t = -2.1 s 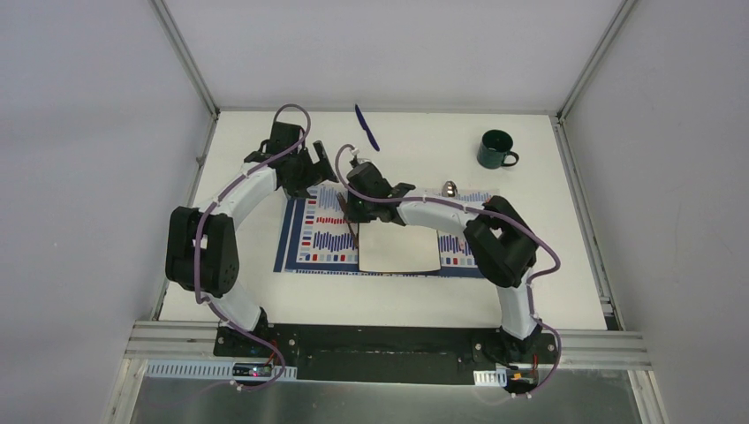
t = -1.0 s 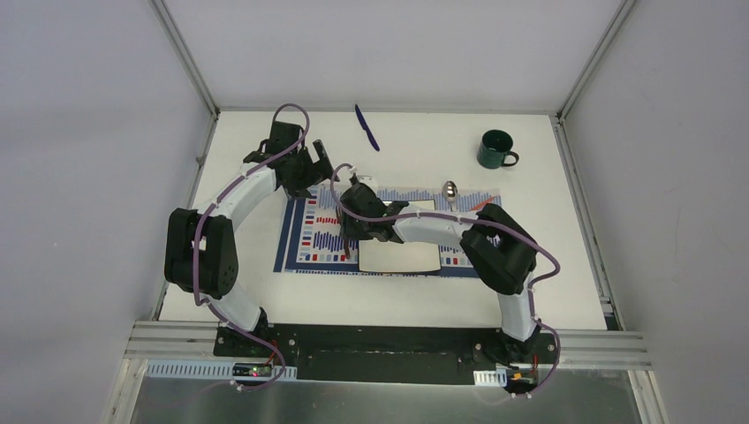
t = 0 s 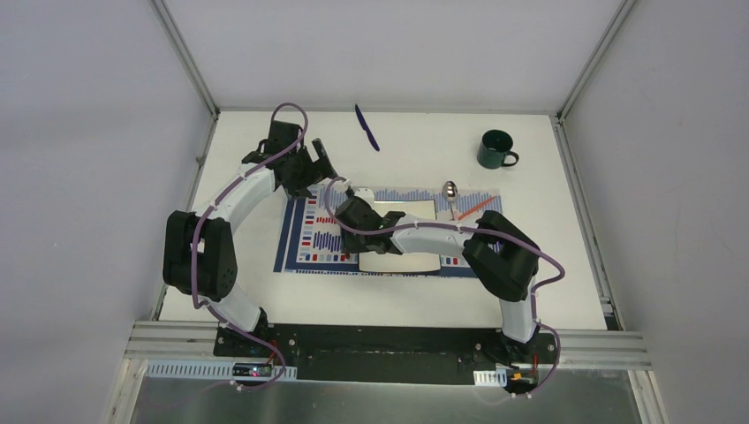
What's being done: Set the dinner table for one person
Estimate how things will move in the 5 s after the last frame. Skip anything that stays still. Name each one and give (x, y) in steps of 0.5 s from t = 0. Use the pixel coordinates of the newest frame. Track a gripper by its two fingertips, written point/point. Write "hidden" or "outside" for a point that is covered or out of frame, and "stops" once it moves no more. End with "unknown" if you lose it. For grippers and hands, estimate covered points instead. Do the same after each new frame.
robot's left gripper: (316, 192)/(341, 177) (316, 193)/(341, 178) (314, 193)/(340, 178) (322, 179)/(346, 164) (354, 140)/(362, 134) (374, 133)/(385, 121) (374, 120)/(384, 107) (368, 110)/(381, 98) (365, 122)/(379, 109) stops
robot's right gripper: (342, 246)/(353, 245) (341, 248)/(351, 248) (344, 224)/(357, 221) (386, 110)/(397, 111) (396, 175)/(406, 175) (393, 170)/(404, 170) (388, 174)/(399, 175) (386, 176)/(396, 176) stops

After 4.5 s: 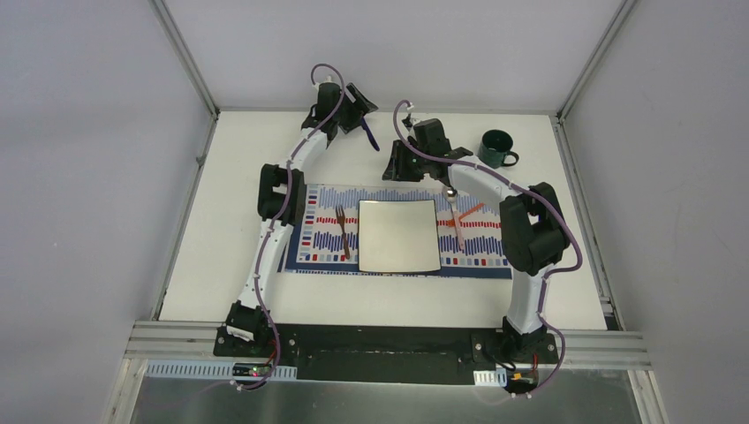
blue knife: (366, 128) (367, 129) (369, 130) (372, 140) (375, 151) (375, 157) stops
robot's left gripper: (366, 121)/(379, 108) (368, 123)/(380, 110) (371, 126)/(382, 114) (378, 137)/(389, 126) (384, 147)/(395, 136) (383, 150)/(395, 139) (373, 139)/(386, 128) (351, 150)/(364, 140) (360, 156)/(372, 147) (373, 159)/(384, 150) (383, 164)/(393, 156)
robot's right gripper: (384, 177)/(393, 178) (383, 176)/(392, 177) (384, 177)/(392, 178) (384, 178)/(392, 179) (384, 179)/(393, 180) (381, 181)/(390, 182) (382, 186)/(391, 187) (398, 172)/(407, 175) (397, 164)/(404, 170) stops

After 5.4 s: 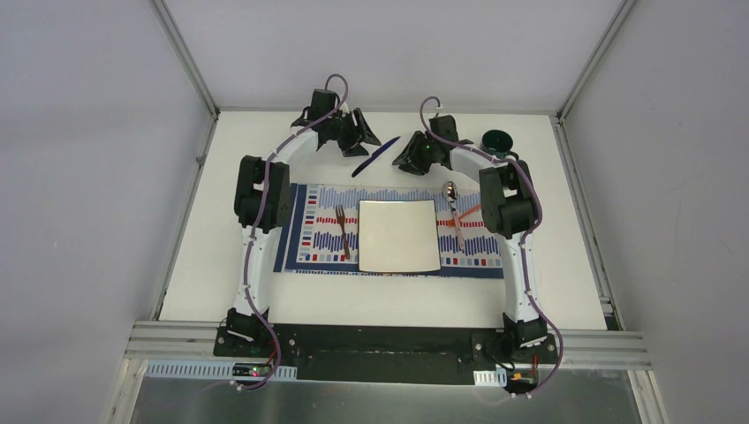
robot's left gripper: (374, 152)/(384, 143) (370, 133)/(381, 125) (363, 153)/(375, 146) (371, 156)/(383, 149) (389, 162)/(400, 156) (386, 161)/(397, 154) (382, 158)/(393, 151) (379, 157)/(390, 150) (382, 159)/(389, 154) (368, 168)/(378, 164) (360, 168)/(368, 166)
robot's right gripper: (395, 163)/(402, 168) (395, 162)/(402, 168) (398, 162)/(405, 169) (400, 161)/(406, 168) (399, 160)/(406, 167) (392, 155)/(399, 161) (387, 153)/(394, 159) (383, 151)/(391, 157) (379, 151)/(387, 157) (371, 157)/(380, 163) (370, 159)/(378, 165)

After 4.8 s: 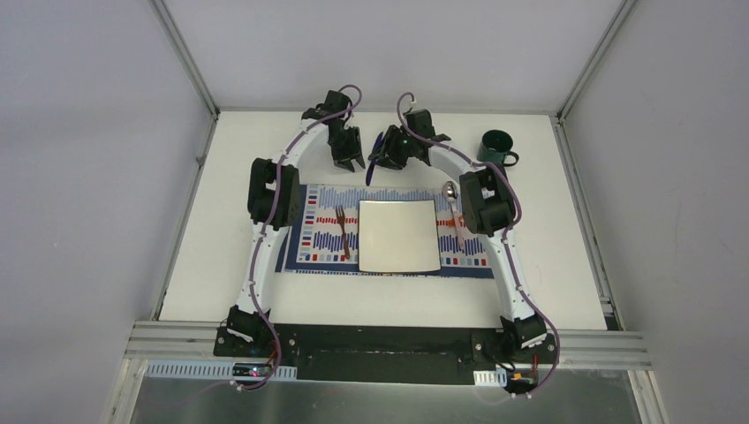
robot's left gripper: (359, 169)/(368, 167) (368, 164)/(372, 163) (348, 161)/(374, 158) (358, 147)/(386, 148) (363, 164)/(389, 167) (366, 165)/(381, 166) (368, 165)/(376, 166) (373, 165)/(373, 165) (375, 164)/(376, 164) (380, 163)/(380, 163) (377, 163)/(384, 163)
robot's right gripper: (370, 159)/(378, 165) (371, 158)/(380, 165) (390, 162)/(398, 169) (402, 164)/(410, 171) stops

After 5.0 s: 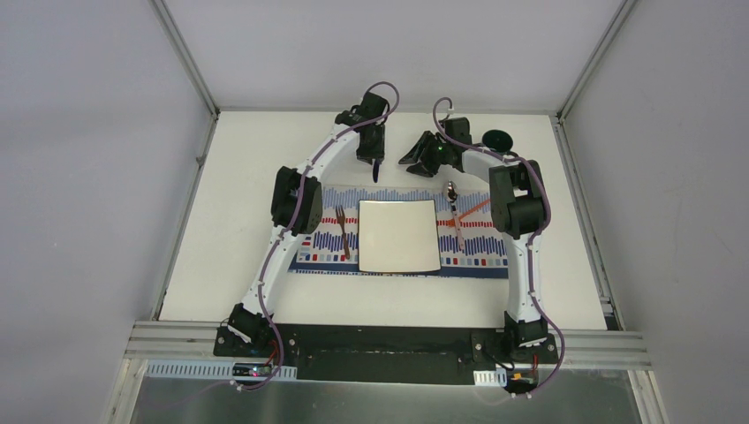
robot's right gripper: (400, 162)/(408, 170) (400, 162)/(408, 170) (400, 161)/(407, 169) (398, 162)/(406, 170) (386, 151)/(393, 159) (382, 152)/(390, 160) (377, 156)/(385, 163) (375, 156)/(382, 163) (372, 157)/(380, 165) (381, 165)/(388, 173) (387, 166)/(394, 175)

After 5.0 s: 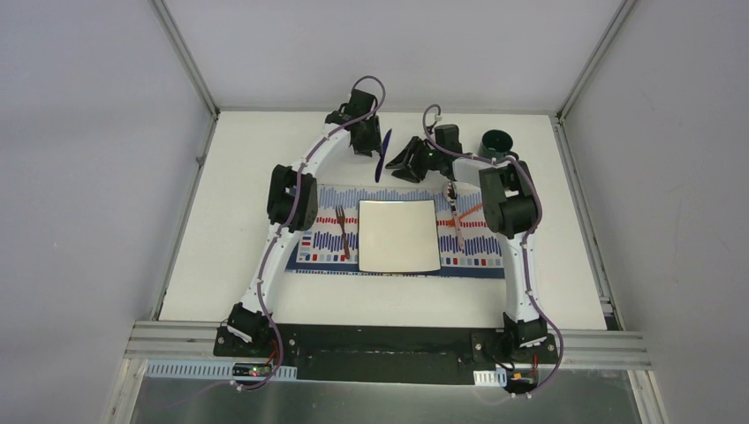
blue knife: (383, 156) (386, 156) (386, 156) (385, 156) (381, 155) (367, 160) (357, 167) (354, 166) stops
robot's left gripper: (377, 155)/(386, 153) (378, 155)/(385, 153) (379, 161)/(386, 160) (375, 163)/(384, 162) (374, 165)/(381, 165) (361, 173)/(368, 173) (350, 169)/(356, 168) (352, 160)/(358, 159) (352, 156)/(358, 155) (342, 177)/(355, 175) (345, 173)/(357, 171)
robot's right gripper: (388, 166)/(394, 175) (393, 165)/(399, 174) (395, 150)/(401, 159) (394, 151)/(399, 159) (386, 148)/(391, 156) (360, 156)/(366, 163) (371, 165)/(377, 172) (368, 170)/(374, 177) stops

